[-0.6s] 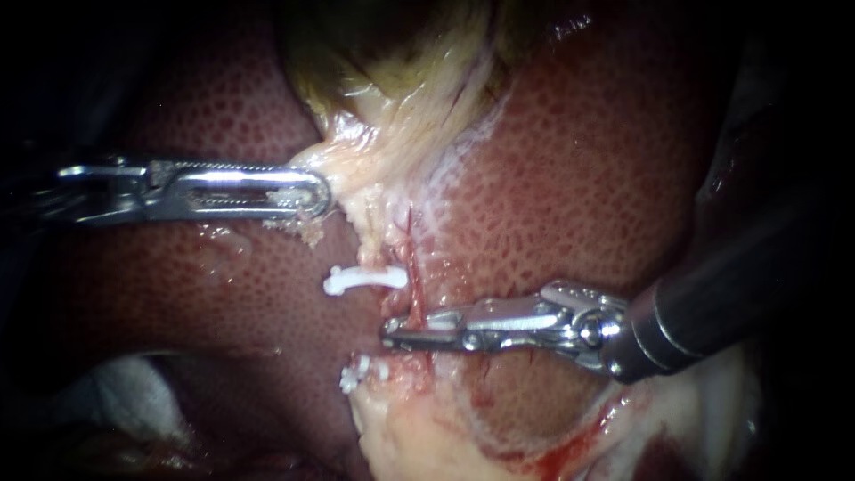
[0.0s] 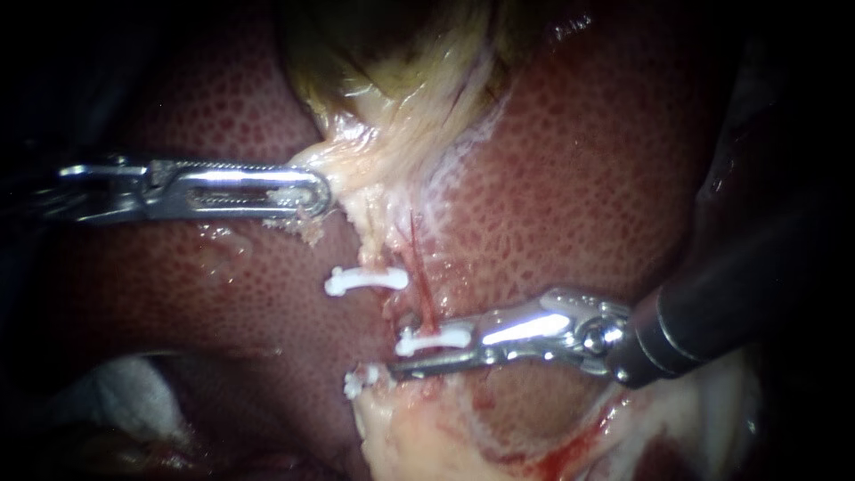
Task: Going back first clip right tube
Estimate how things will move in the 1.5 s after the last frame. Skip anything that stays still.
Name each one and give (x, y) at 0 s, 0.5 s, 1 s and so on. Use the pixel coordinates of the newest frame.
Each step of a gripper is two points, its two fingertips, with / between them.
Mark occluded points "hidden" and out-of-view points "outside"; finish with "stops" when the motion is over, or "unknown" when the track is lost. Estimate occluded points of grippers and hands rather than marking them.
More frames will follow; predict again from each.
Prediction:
left gripper: (330, 191)/(326, 200) (330, 191)/(326, 200) (336, 194)/(332, 204) (361, 207)/(357, 218)
right gripper: (402, 333)/(393, 371) (448, 294)/(426, 346) (507, 258)/(508, 324) (522, 246)/(525, 318)

